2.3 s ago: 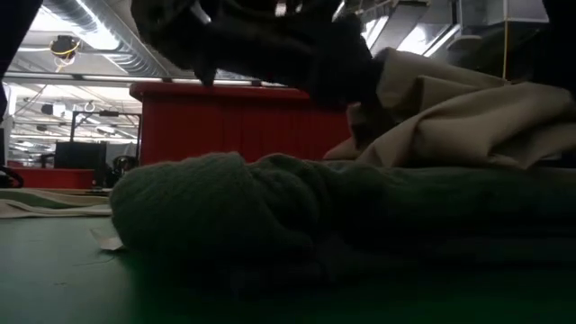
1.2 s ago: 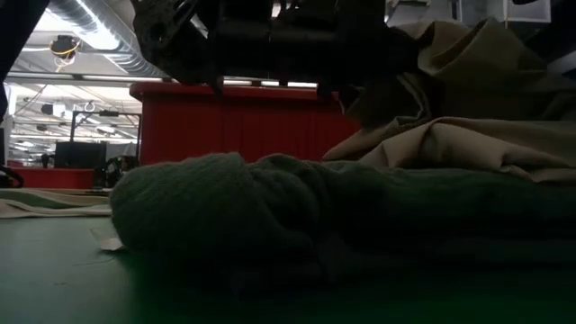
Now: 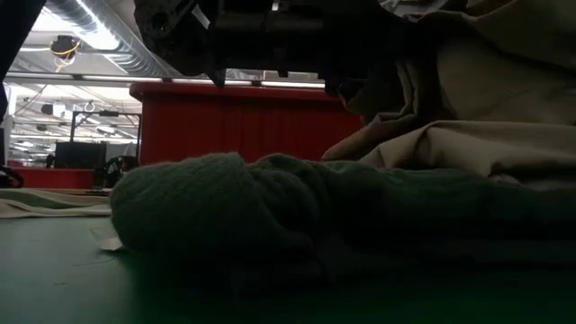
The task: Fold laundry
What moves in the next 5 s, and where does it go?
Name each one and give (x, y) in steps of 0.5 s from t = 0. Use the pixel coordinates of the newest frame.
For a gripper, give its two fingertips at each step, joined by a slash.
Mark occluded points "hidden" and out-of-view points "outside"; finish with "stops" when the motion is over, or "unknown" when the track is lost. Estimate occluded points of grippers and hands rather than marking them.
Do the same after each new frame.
tan garment: (486, 101) (490, 112) (488, 118) (486, 124) (486, 125) (486, 126) (485, 134) (483, 143) (481, 151) stops
left gripper: (448, 31)/(445, 40) (434, 41)/(428, 50) (403, 40)/(356, 56) (372, 38)/(280, 63) (360, 87)/(329, 114) (397, 78)/(383, 106) (410, 72)/(393, 100) (409, 74)/(391, 104) (408, 76)/(389, 106) (408, 72)/(389, 104) (408, 70)/(389, 102)
right gripper: outside (468, 79)/(484, 70) (485, 67)/(511, 58) (503, 53)/(540, 46) (433, 24)/(459, 15) (425, 89)/(445, 84) (438, 123)/(460, 121) (449, 134)/(474, 133) (456, 136)/(483, 137) (434, 104)/(449, 103) (441, 122)/(460, 121)

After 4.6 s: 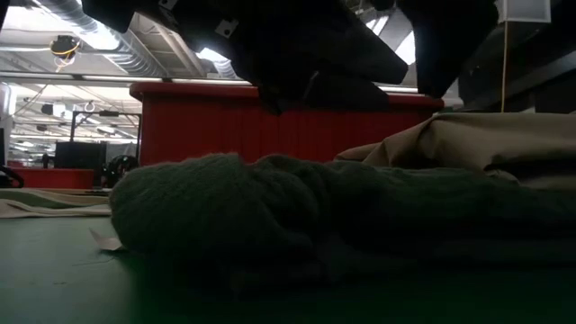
tan garment: (481, 151) (481, 151) (481, 147) (491, 148) (498, 150) (504, 150) (506, 150) (506, 150) (507, 150) (511, 153) (516, 159)
left gripper: (408, 71)/(389, 103) (408, 69)/(389, 102) (429, 66)/(404, 95) (434, 119)/(413, 138) (421, 169)/(408, 177) (398, 182)/(390, 186) (404, 183)/(396, 187) (408, 183)/(400, 187) (413, 181)/(405, 186) (418, 177)/(411, 182) (423, 172)/(417, 178)
right gripper: (428, 97)/(439, 95) (445, 131)/(468, 131) (452, 104)/(466, 104) (446, 100)/(457, 98) (451, 118)/(460, 115) (481, 153)/(495, 151) (500, 167)/(513, 165) (500, 153)/(513, 151) (464, 90)/(476, 88) (434, 48)/(467, 77) (416, 40)/(495, 131)

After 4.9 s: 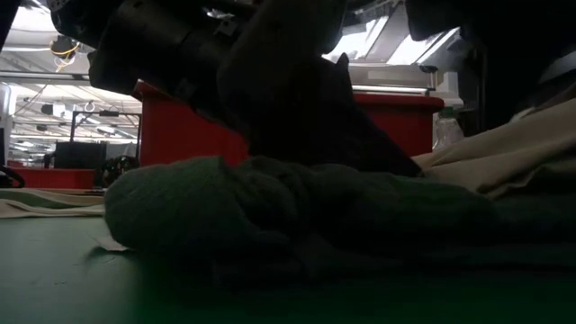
tan garment: (517, 157) (514, 164) (509, 166) (502, 165) (502, 165) (501, 163) (500, 162) (500, 161) (502, 161) (502, 161) (505, 166)
green knitted garment: (337, 222) (337, 222) (337, 222) (337, 222) (337, 222) (338, 222) (339, 222) (339, 222) (342, 222) (344, 222) (360, 224)
left gripper: (423, 172)/(417, 178) (423, 172)/(417, 178) (434, 130)/(420, 146) (453, 59)/(425, 92) (357, 65)/(338, 93) (367, 95)/(328, 119) (377, 125)/(318, 146) (387, 155)/(308, 173) (388, 160)/(363, 175) (385, 165)/(378, 172) (388, 162)/(381, 169)

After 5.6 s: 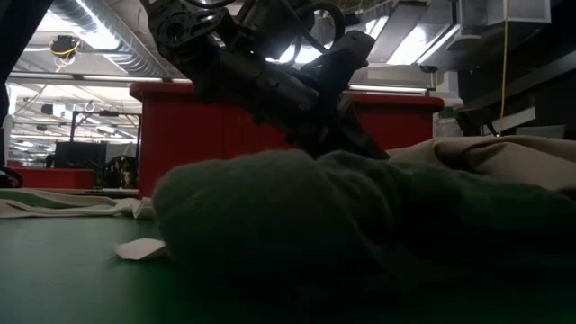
tan garment: (508, 171) (511, 174) (517, 172) (529, 169) (527, 168) (527, 168) (527, 169) (527, 169) (521, 172) (514, 175) (508, 175)
green knitted garment: (380, 227) (385, 228) (396, 229) (416, 230) (414, 230) (414, 230) (414, 230) (414, 230) (407, 231) (399, 231) (393, 231)
left gripper: (391, 158)/(384, 166) (392, 158)/(386, 166) (392, 160)/(386, 167) (391, 160)/(384, 167) (390, 160)/(383, 167) (390, 160)/(383, 167) (390, 160)/(384, 167) (391, 160)/(384, 167) (368, 165)/(340, 171) (346, 169)/(297, 176) (335, 172)/(277, 179)

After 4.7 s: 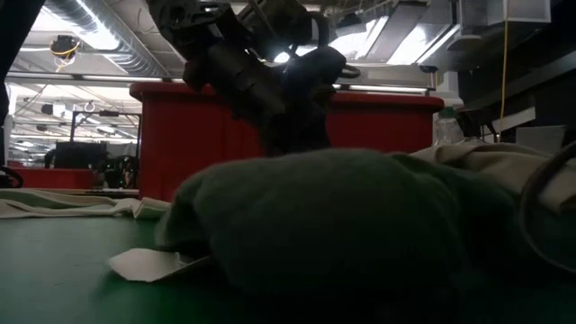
tan garment: (511, 176) (507, 174) (505, 174) (504, 174) (503, 173) (487, 149) (473, 119) (460, 111) (441, 116) (431, 125) (428, 125)
green knitted garment: (396, 231) (391, 231) (386, 230) (386, 229) (389, 229) (337, 232) (264, 233) (246, 231) (228, 228) (220, 227) (220, 224)
left gripper: (337, 171)/(279, 178) (334, 172)/(276, 179) (332, 173)/(275, 180) (331, 173)/(275, 180) (333, 170)/(272, 177) (340, 128)/(265, 147) (337, 92)/(260, 118) (314, 97)/(247, 123) (270, 126)/(217, 130) (243, 146)/(198, 129) (236, 146)/(193, 124)
right gripper: outside outside outside outside outside outside outside outside (536, 63)/(549, 65) (522, 66)/(537, 67) (514, 60)/(535, 60)

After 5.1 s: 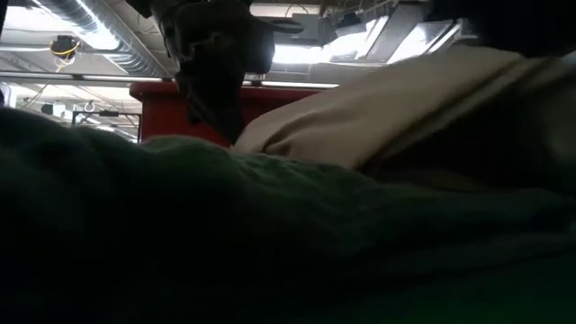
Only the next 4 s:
tan garment: (428, 124) (425, 140) (425, 141) (425, 142) (425, 144) (424, 147) (423, 151) (421, 152) (418, 156)
right gripper: (513, 59)/(536, 59) (445, 27)/(468, 11) (435, 72)/(468, 67) (428, 114)/(466, 118) (428, 144)/(455, 148) (424, 145)/(451, 150) (416, 144)/(441, 148) (403, 151)/(428, 155) (397, 143)/(419, 148)

